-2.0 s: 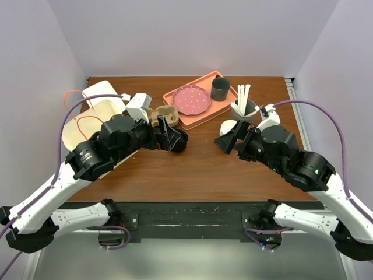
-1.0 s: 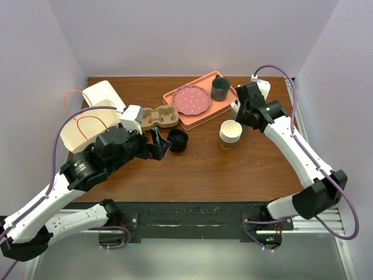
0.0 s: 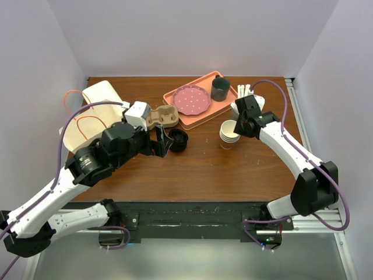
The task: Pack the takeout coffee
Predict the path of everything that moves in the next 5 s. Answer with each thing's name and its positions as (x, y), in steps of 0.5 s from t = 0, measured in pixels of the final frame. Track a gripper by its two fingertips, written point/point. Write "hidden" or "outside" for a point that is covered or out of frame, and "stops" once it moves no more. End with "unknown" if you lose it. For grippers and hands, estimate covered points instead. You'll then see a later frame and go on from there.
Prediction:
paper coffee cup: (230, 133) (230, 133) (228, 133) (228, 132) (228, 124) (222, 115) (210, 146) (212, 167) (215, 169) stops
robot's left gripper: (150, 134)/(171, 140) (150, 133)/(171, 138) (150, 132)/(171, 138) (149, 131)/(171, 137) (150, 132)/(172, 138) (149, 131)/(171, 137) (144, 130)/(166, 136) (150, 131)/(171, 140) (164, 132)/(179, 145) (179, 132)/(186, 146) (183, 136)/(187, 144)
robot's right gripper: (238, 131)/(243, 132) (239, 131)/(242, 132) (240, 132)/(241, 132) (240, 130)/(240, 130) (241, 125)/(241, 125) (235, 106)/(235, 106) (215, 152)/(215, 152) (224, 164)/(224, 164) (222, 159)/(231, 161) (234, 148)/(243, 150) (236, 151)/(245, 153)

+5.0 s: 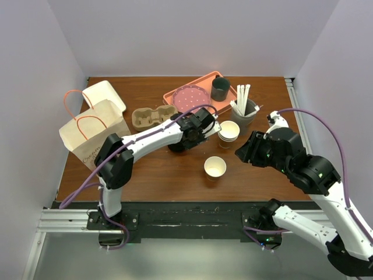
black cup lid: (178, 137) (178, 137) (178, 137) (178, 137) (178, 137) (178, 137) (177, 136) (174, 130) (175, 128) (179, 131) (181, 132)
black cup lid: (178, 138) (178, 138) (178, 138) (178, 138) (178, 138) (178, 138) (177, 137) (174, 131) (175, 129) (179, 133) (181, 133)
robot's left gripper: (183, 136)/(187, 144) (182, 138)/(185, 143) (185, 138)/(188, 142) (186, 140)/(187, 142) (187, 139)/(187, 140) (185, 139)/(185, 140) (184, 138)/(185, 138) (181, 133)/(182, 134) (184, 126)/(185, 127) (184, 135)/(185, 135) (186, 132)/(187, 133)
robot's right gripper: (236, 151)/(245, 153) (235, 151)/(244, 152) (234, 150)/(243, 151) (235, 150)/(243, 151) (234, 150)/(243, 151) (234, 149)/(242, 150) (234, 149)/(242, 150) (225, 148)/(233, 150) (203, 132)/(210, 135) (198, 131)/(204, 136) (193, 134)/(198, 138)

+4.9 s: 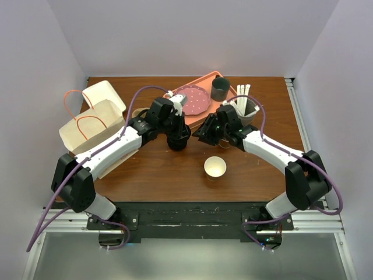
black cup lid: (181, 132) (180, 131) (179, 132) (177, 132) (177, 131) (171, 125) (162, 117) (149, 118) (140, 118) (137, 118) (136, 117)
black cup lid: (181, 133) (180, 132) (179, 133) (177, 134) (190, 136) (198, 136) (200, 136) (200, 136) (200, 135) (203, 132) (205, 129)
robot's left gripper: (186, 133)/(187, 133) (186, 132)/(186, 133) (186, 134)/(186, 134) (184, 134)/(184, 135) (184, 131)/(185, 131) (181, 129)/(182, 129) (166, 118)/(167, 119) (151, 122)/(152, 122) (146, 122)/(147, 122) (143, 122)/(144, 122) (143, 120)/(144, 121)
robot's right gripper: (193, 135)/(199, 139) (192, 132)/(197, 136) (191, 133)/(196, 137) (188, 134)/(194, 138) (187, 135)/(192, 139) (187, 132)/(192, 136) (196, 131)/(202, 131) (196, 142)/(203, 140) (193, 145)/(200, 141) (195, 141)/(201, 138) (193, 129)/(200, 126)

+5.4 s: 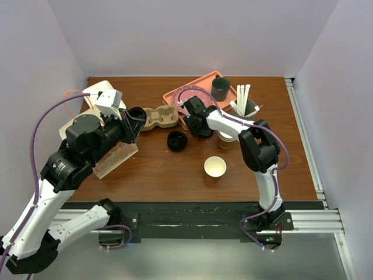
black cup lid: (136, 117) (135, 116) (133, 116) (131, 116) (130, 116) (131, 117) (139, 120) (171, 140) (188, 156) (191, 156) (194, 154)
black cup lid: (205, 129) (205, 129) (196, 131) (180, 134) (176, 135) stops
robot's left gripper: (142, 120)/(143, 120) (142, 120)/(143, 120) (139, 120)/(140, 120) (137, 120)/(138, 120) (137, 120)/(138, 120) (138, 120)/(139, 120) (142, 122)/(143, 122) (179, 140)/(180, 140) (190, 154)/(190, 154) (193, 153)/(193, 153) (196, 148)/(196, 148)
robot's right gripper: (195, 134)/(200, 131) (197, 133)/(199, 132) (192, 130)/(193, 130) (171, 142)/(172, 142) (167, 141)/(169, 140) (165, 141)/(170, 139) (169, 136)/(174, 133) (198, 147)/(204, 131) (202, 160)/(202, 139) (197, 158)/(196, 147) (195, 158)/(195, 153)

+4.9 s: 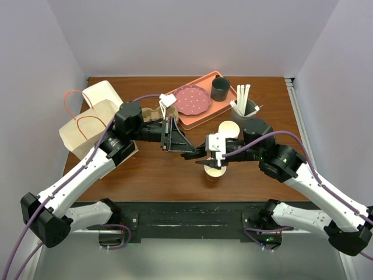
black cup lid: (194, 155) (192, 153) (207, 159) (211, 162) (210, 165) (209, 166) (210, 166) (215, 166) stops
robot's left gripper: (195, 149)/(195, 149) (197, 127)/(201, 129) (181, 128)/(190, 132) (186, 149)/(193, 153) (194, 157)/(199, 161) (199, 161)/(201, 164) (201, 163)/(202, 164) (205, 163)/(207, 164) (209, 158)/(211, 159) (208, 160)/(210, 160) (206, 162)/(209, 162)
robot's right gripper: (196, 162)/(195, 149) (192, 156)/(193, 151) (204, 160)/(206, 159) (208, 160)/(210, 160) (208, 165)/(210, 165) (207, 166)/(209, 166) (207, 167)/(212, 167) (219, 149)/(233, 151) (228, 149)/(245, 154) (227, 153)/(244, 156) (226, 154)/(242, 156)

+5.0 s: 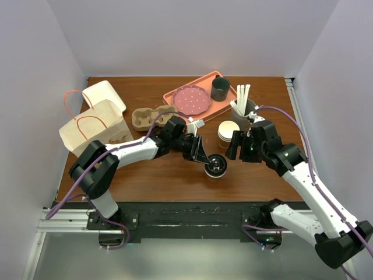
paper coffee cup: (215, 169) (211, 170) (211, 170) (208, 171) stops
black cup lid: (216, 165) (214, 165) (215, 166) (216, 169) (224, 174) (233, 179) (234, 179) (234, 179) (234, 178) (221, 159) (211, 177)
robot's left gripper: (206, 162)/(209, 163) (204, 163)/(209, 163) (204, 163)/(209, 163) (205, 162)/(210, 163) (207, 157)/(212, 158) (201, 150)/(207, 151) (180, 138)/(195, 143) (169, 136)/(186, 142) (167, 136)/(184, 142) (181, 140)/(187, 158) (196, 156)/(191, 178)
robot's right gripper: (226, 154)/(242, 156) (223, 159)/(235, 160) (221, 161)/(229, 162) (222, 166)/(226, 166) (220, 167)/(224, 168) (225, 167)/(229, 168) (228, 172)/(235, 173) (222, 174)/(229, 175) (224, 177)/(225, 177) (211, 162)/(212, 162) (208, 188)/(208, 187)

